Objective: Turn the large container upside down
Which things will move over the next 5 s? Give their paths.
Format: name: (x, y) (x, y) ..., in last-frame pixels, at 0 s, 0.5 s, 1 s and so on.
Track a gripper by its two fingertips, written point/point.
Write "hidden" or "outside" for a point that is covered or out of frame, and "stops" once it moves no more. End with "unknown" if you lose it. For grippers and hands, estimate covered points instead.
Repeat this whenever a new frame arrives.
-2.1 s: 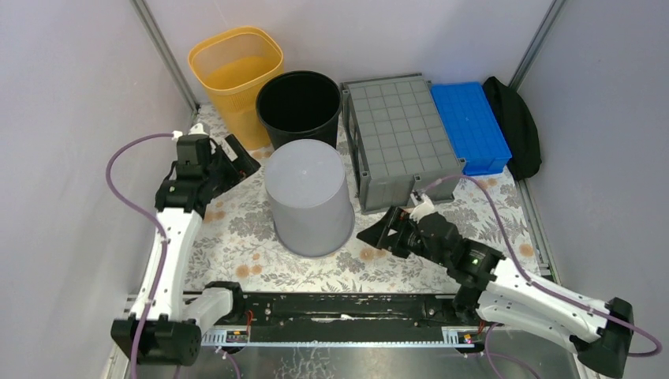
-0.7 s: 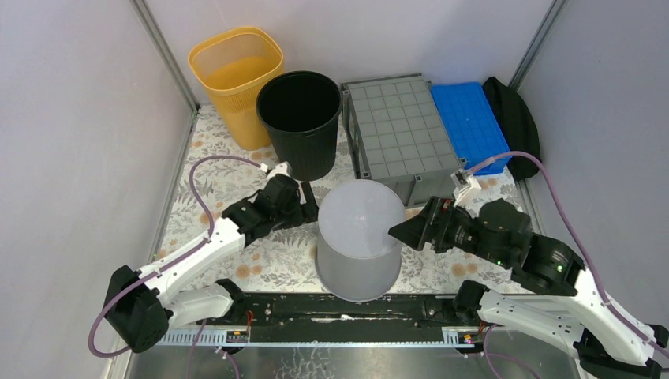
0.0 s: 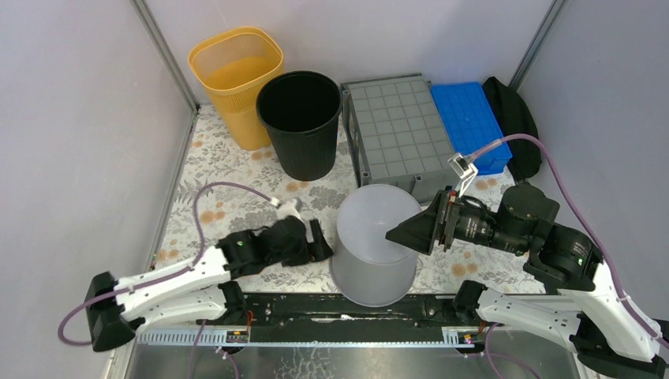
grey round bin: (375, 245) (426, 231) (469, 220) (487, 218) stops
black round bin: (300, 124) (300, 124) (300, 124) (300, 124) (300, 124) (300, 126) (301, 132) (299, 149) (296, 174) (297, 203) (302, 209)
robot's left gripper: (307, 257)/(332, 253) (353, 263)/(380, 263) (400, 242)/(426, 247) (357, 215)/(388, 217) (255, 137)/(282, 117) (252, 147)/(275, 127) (256, 140)/(262, 135) (256, 138)/(257, 137) (249, 168)/(250, 167) (252, 197)/(253, 197) (256, 200)/(263, 197)
robot's right gripper: (384, 231)/(396, 224) (387, 232)/(395, 222) (389, 232)/(396, 222) (388, 232)/(395, 222) (380, 234)/(387, 224) (376, 239)/(384, 229) (367, 238)/(378, 229) (359, 232)/(372, 223) (339, 209)/(362, 199) (311, 199)/(338, 193) (297, 190)/(325, 189)

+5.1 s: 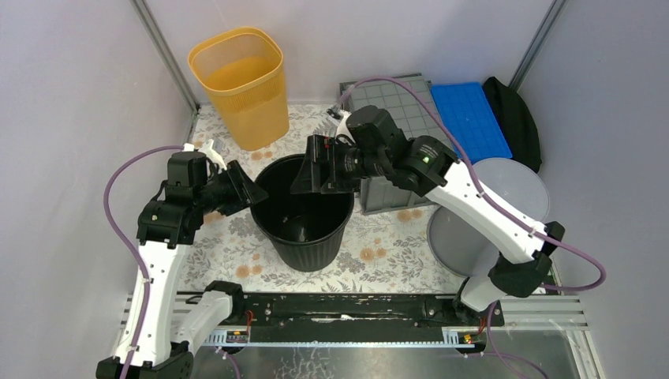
black round bin: (303, 210) (301, 213) (301, 213) (301, 213) (308, 210) (319, 211) (310, 214) (247, 216) (212, 202) (194, 194) (203, 201)
robot's left gripper: (254, 200)/(267, 195) (226, 180)/(254, 165) (186, 132)/(215, 111) (190, 142)/(217, 123) (195, 145)/(223, 126) (200, 148)/(227, 129) (200, 147)/(228, 129) (197, 141)/(225, 123) (198, 143)/(226, 126) (202, 146)/(231, 128) (204, 149)/(233, 131)
robot's right gripper: (292, 189)/(320, 190) (269, 201)/(301, 200) (246, 215)/(280, 210) (247, 226)/(274, 221) (257, 226)/(272, 223) (277, 218)/(279, 218) (272, 213)/(275, 212) (248, 198)/(250, 199) (233, 170)/(233, 171) (232, 172)/(231, 173) (242, 184)/(241, 187)

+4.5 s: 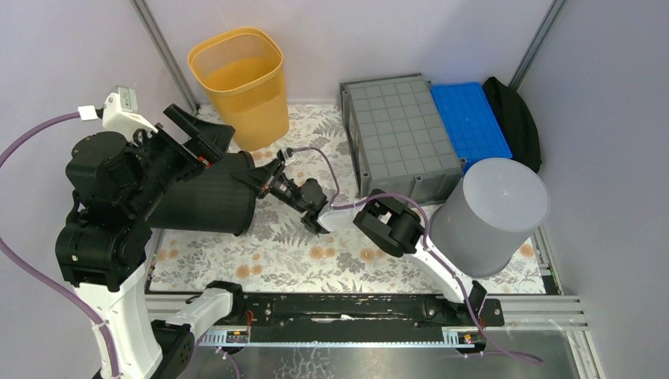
black round bin: (193, 194) (204, 201) (229, 196) (247, 200) (265, 204) (270, 206) (274, 207) (276, 207) (293, 182) (317, 156) (318, 153)
robot's left gripper: (202, 146)/(231, 128) (204, 149)/(233, 132) (208, 155)/(237, 137) (218, 165)/(247, 148) (225, 176)/(253, 159) (227, 188)/(255, 173) (225, 190)/(254, 176) (226, 201)/(255, 187) (250, 173)/(274, 156) (280, 128)/(300, 111) (252, 101)/(274, 81)
robot's right gripper: (231, 171)/(230, 172) (244, 185)/(243, 189) (275, 207)/(275, 212) (300, 226)/(302, 230) (311, 231)/(316, 237) (312, 222)/(323, 229) (319, 229)/(333, 233) (322, 235)/(338, 234) (352, 237)/(367, 236) (366, 239)/(383, 238) (370, 241)/(386, 239)

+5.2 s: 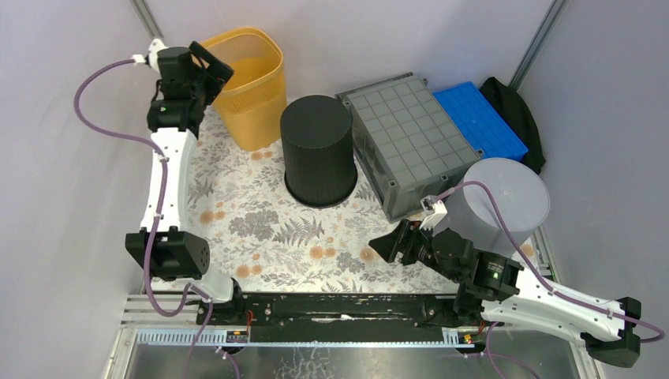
black round bin: (319, 152) (319, 152) (319, 152) (319, 152) (319, 152) (321, 153) (325, 159) (331, 168) (336, 176) (319, 150) (308, 131)
yellow slotted basket: (240, 87) (240, 87) (240, 87) (240, 87) (240, 87) (245, 90) (248, 95) (248, 99) (247, 103) (241, 75) (276, 82)
robot's left gripper: (206, 93)/(226, 66) (211, 117)/(224, 88) (213, 127)/(221, 96) (223, 116)/(225, 84) (236, 113)/(236, 82) (233, 126)/(234, 98) (228, 156)/(228, 156) (222, 166)/(222, 166) (215, 147)/(215, 147) (203, 120)/(204, 119) (228, 122)/(229, 121)
robot's right gripper: (369, 242)/(386, 240) (371, 249)/(387, 247) (372, 252)/(388, 250) (369, 253)/(385, 252) (368, 254)/(383, 252) (369, 255)/(384, 252) (373, 254)/(387, 252) (360, 244)/(379, 241) (342, 211)/(367, 210) (318, 189)/(342, 190) (283, 176)/(302, 174)

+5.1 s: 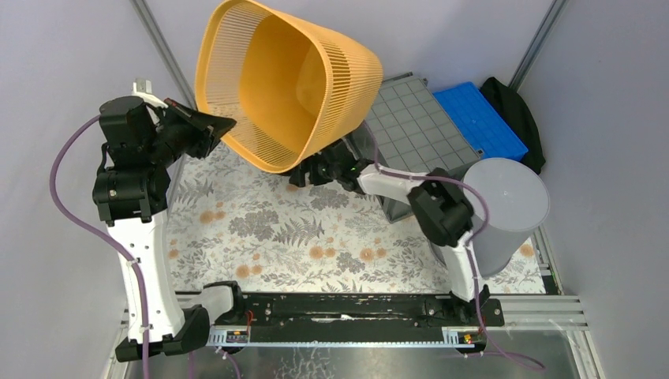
black round bin: (305, 126) hidden (294, 120) (294, 120) (294, 120) (287, 119) (284, 118) (284, 118) (284, 118) hidden hidden
yellow slotted basket: (286, 85) (319, 84) (317, 71) (317, 73) (314, 70) (315, 70) (317, 69) (315, 70) (314, 70) (314, 77) (314, 80)
grey gridded crate: (407, 144) (407, 144) (407, 144) (402, 144) (388, 145) (370, 165) (363, 175) (363, 175) (363, 175) (341, 157) (305, 149)
robot's left gripper: (232, 122)/(232, 121) (243, 115)/(243, 115) (246, 103)/(246, 102) (248, 101)/(248, 100) (249, 102)/(249, 101) (247, 98)/(247, 97) (248, 99)/(248, 99) (246, 96)/(246, 96) (245, 98)/(245, 97) (247, 101)/(247, 101) (250, 108)/(250, 107)
robot's right gripper: (289, 179)/(308, 176) (342, 170)/(366, 165) (365, 167)/(392, 166) (372, 157)/(384, 157) (347, 152)/(350, 152) (308, 154)/(311, 153) (302, 169)/(320, 161) (355, 188)/(378, 183) (395, 191)/(417, 193) (381, 174)/(403, 178) (328, 164)/(347, 166)

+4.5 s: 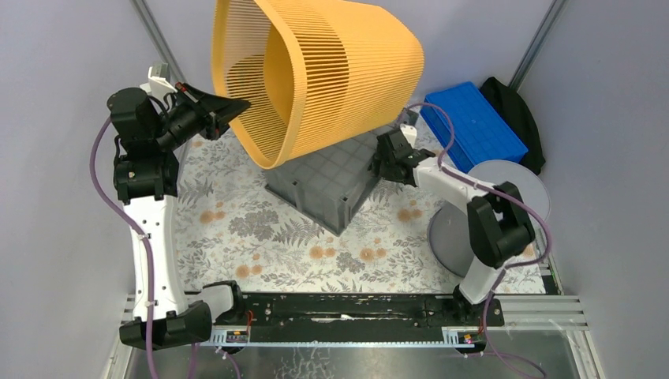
yellow slotted basket: (314, 77) (314, 80) (314, 86) (312, 117) (314, 155) (325, 177) (333, 195) (326, 196) (319, 198) (313, 196) (306, 194)
grey gridded crate: (340, 156) (303, 148) (280, 143) stops
robot's left gripper: (247, 102)/(247, 101) (250, 108)/(250, 108) (247, 105)/(247, 104) (246, 143)/(246, 143) (269, 163)/(270, 163) (282, 176)/(286, 175) (273, 151)/(290, 149) (349, 172)/(368, 173) (356, 179)/(375, 179) (355, 190)/(372, 192) (354, 190)/(355, 190)
robot's right gripper: (377, 172)/(398, 177) (320, 165)/(339, 166) (329, 184)/(350, 183) (366, 229)/(382, 222) (390, 222)/(406, 211) (398, 216)/(420, 208) (403, 196)/(429, 193) (382, 195)/(399, 194) (392, 215)/(404, 213) (404, 222)/(418, 220) (405, 225)/(419, 223)

